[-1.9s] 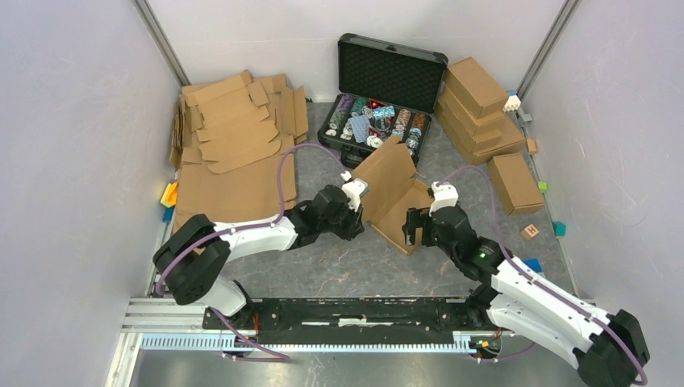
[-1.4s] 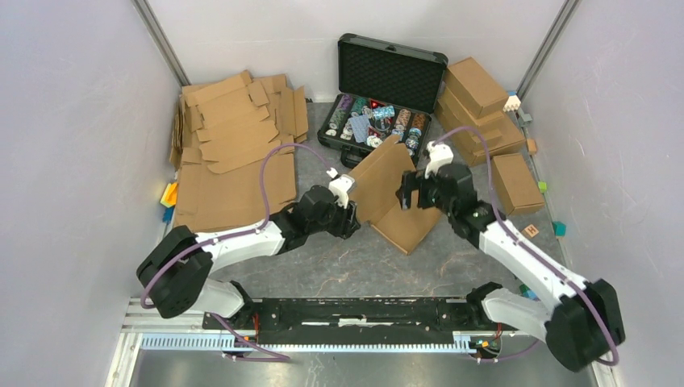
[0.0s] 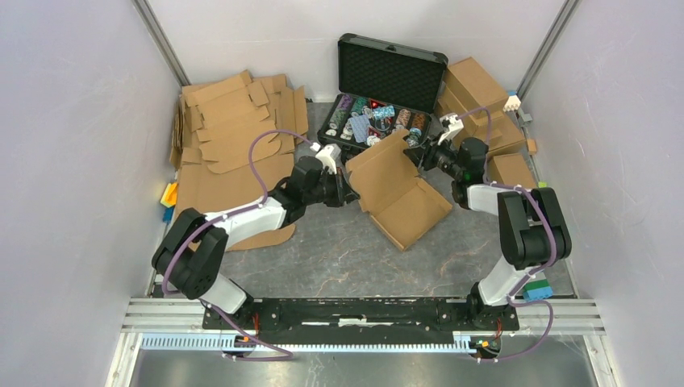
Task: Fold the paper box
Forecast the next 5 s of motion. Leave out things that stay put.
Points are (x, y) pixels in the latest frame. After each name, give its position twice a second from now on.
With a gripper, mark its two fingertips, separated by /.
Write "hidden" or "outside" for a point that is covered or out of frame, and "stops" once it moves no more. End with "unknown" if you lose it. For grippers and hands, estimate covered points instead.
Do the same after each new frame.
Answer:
brown cardboard box with lid: (397, 189) (389, 190) (389, 190) (390, 190) (383, 201) (386, 218) (387, 226) (389, 230) (393, 230) stops
robot's left gripper: (358, 196)/(358, 196) (348, 191)/(348, 191) (349, 191)/(349, 191) (349, 192)/(349, 192) (343, 196)/(343, 196) (345, 205)/(345, 205) (350, 211)/(350, 211) (350, 216)/(350, 216) (354, 222)/(354, 222) (357, 225)/(357, 225) (357, 230)/(364, 233)
robot's right gripper: (404, 149)/(410, 147) (409, 153)/(416, 151) (406, 148)/(422, 144) (410, 147)/(410, 147) (411, 163)/(411, 163) (416, 185)/(416, 185) (421, 196)/(421, 196) (420, 199)/(420, 199) (422, 204)/(422, 204) stops

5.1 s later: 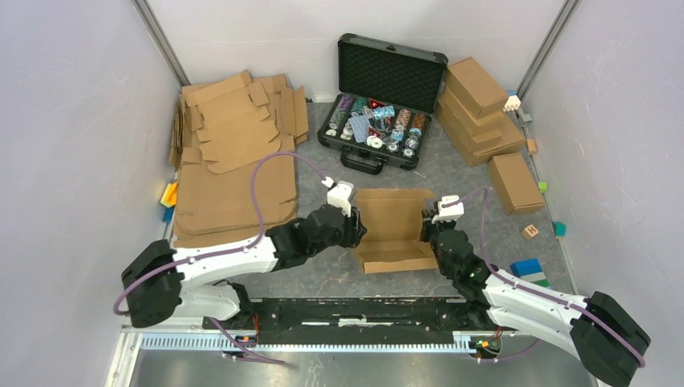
brown cardboard box with lid: (394, 230) (384, 235) (382, 235) (382, 240) (385, 239) (385, 232) (377, 219) (383, 220) stops
robot's left gripper: (354, 224)/(365, 228) (342, 217)/(358, 222) (349, 178)/(366, 185) (374, 201)/(380, 205) (382, 197)/(382, 197) (376, 186)/(376, 186) (370, 175)/(370, 175) (383, 188)/(383, 188) (392, 214)/(392, 214) (388, 220)/(388, 220) (383, 203)/(384, 203)
robot's right gripper: (423, 210)/(423, 210) (418, 211)/(418, 211) (417, 212)/(417, 212) (416, 212)/(416, 212) (408, 215)/(431, 210) (402, 233)/(428, 224) (400, 250)/(410, 245) (397, 253)/(401, 251) (397, 246)/(401, 245) (395, 242)/(406, 237) (407, 227)/(434, 219)

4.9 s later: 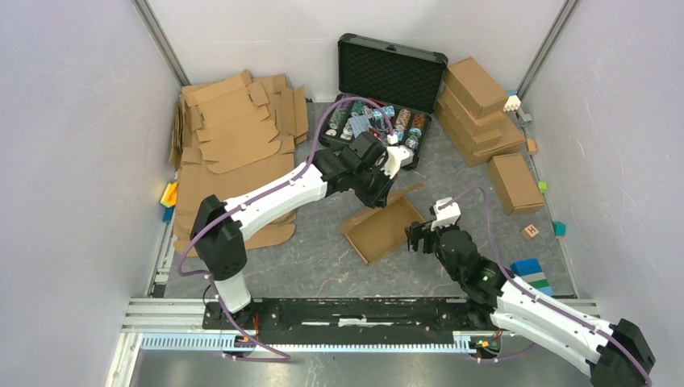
robot's left gripper: (385, 205)/(385, 205) (372, 193)/(373, 193) (372, 193)/(372, 193) (375, 194)/(375, 194) (377, 189)/(377, 189) (379, 192)/(379, 192) (382, 194)/(382, 194) (381, 196)/(382, 196) (351, 186)/(368, 199) (318, 207)/(337, 217) (335, 207)/(343, 211)
robot's right gripper: (406, 227)/(433, 220) (411, 205)/(438, 196) (405, 197)/(430, 183) (396, 187)/(415, 169) (405, 176)/(412, 169) (399, 190)/(417, 175) (405, 186)/(409, 183) (409, 188)/(409, 188) stops

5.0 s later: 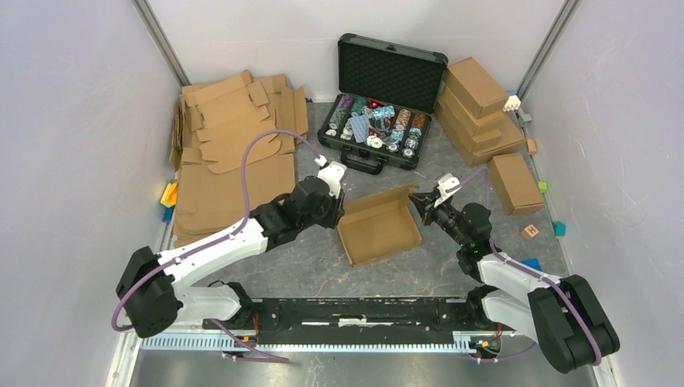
robot's left gripper: (336, 208)/(343, 211) (336, 211)/(342, 213) (329, 214)/(340, 216) (337, 218)/(341, 219) (332, 210)/(338, 211) (326, 207)/(344, 209) (313, 223)/(338, 226) (322, 223)/(339, 228) (324, 221)/(339, 227) (323, 215)/(338, 223) (330, 214)/(332, 215)

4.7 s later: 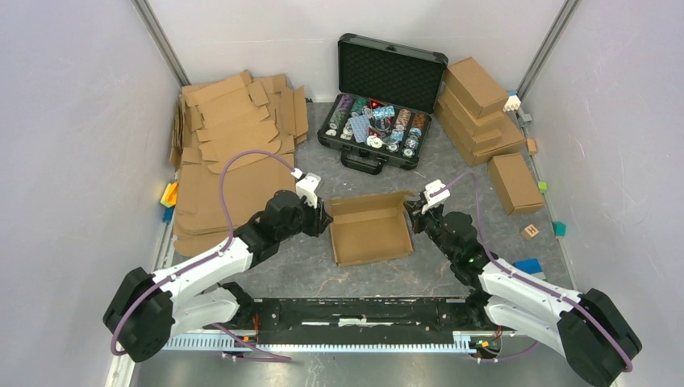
brown cardboard box with lid: (371, 229) (370, 227) (371, 231) (373, 235) (372, 240) (369, 241) (375, 235) (376, 236) (373, 234) (357, 233) (348, 232)
robot's left gripper: (327, 215)/(332, 218) (332, 212)/(334, 213) (333, 219)/(333, 219) (335, 223)/(335, 223) (336, 228)/(336, 228) (339, 228)/(339, 228) (336, 228)/(336, 228) (337, 228)/(337, 228) (337, 227)/(337, 227) (337, 228)/(337, 228) (329, 225)/(334, 227)
robot's right gripper: (404, 202)/(404, 202) (403, 199)/(403, 199) (404, 204)/(404, 204) (402, 212)/(409, 209) (403, 218)/(409, 214) (398, 219)/(403, 217) (395, 208)/(407, 203) (398, 209)/(418, 203) (402, 210)/(408, 209) (393, 206)/(397, 206) (389, 210)/(409, 209)

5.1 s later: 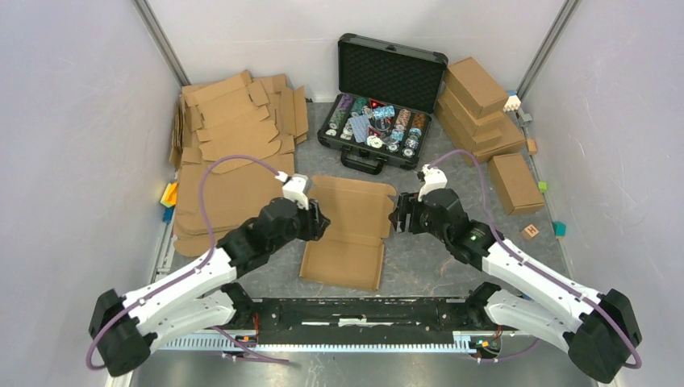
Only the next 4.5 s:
brown cardboard box with lid: (348, 232) (348, 232) (347, 232) (348, 231) (354, 224) (365, 224) (372, 230) (372, 220) (373, 218) (377, 224)
robot's left gripper: (317, 217)/(328, 220) (303, 210)/(318, 210) (304, 199)/(316, 199) (309, 194)/(313, 194) (316, 191)/(316, 191) (326, 206)/(326, 206) (332, 215)/(332, 215) (336, 191)/(336, 191) (339, 191)/(339, 191) (345, 205)/(345, 205)
robot's right gripper: (391, 215)/(412, 212) (388, 211)/(402, 209) (389, 205)/(394, 204) (390, 203)/(390, 203) (391, 191)/(391, 191) (398, 195)/(398, 195) (404, 200)/(404, 200) (408, 191)/(408, 191) (408, 193)/(408, 193) (414, 203)/(414, 203)

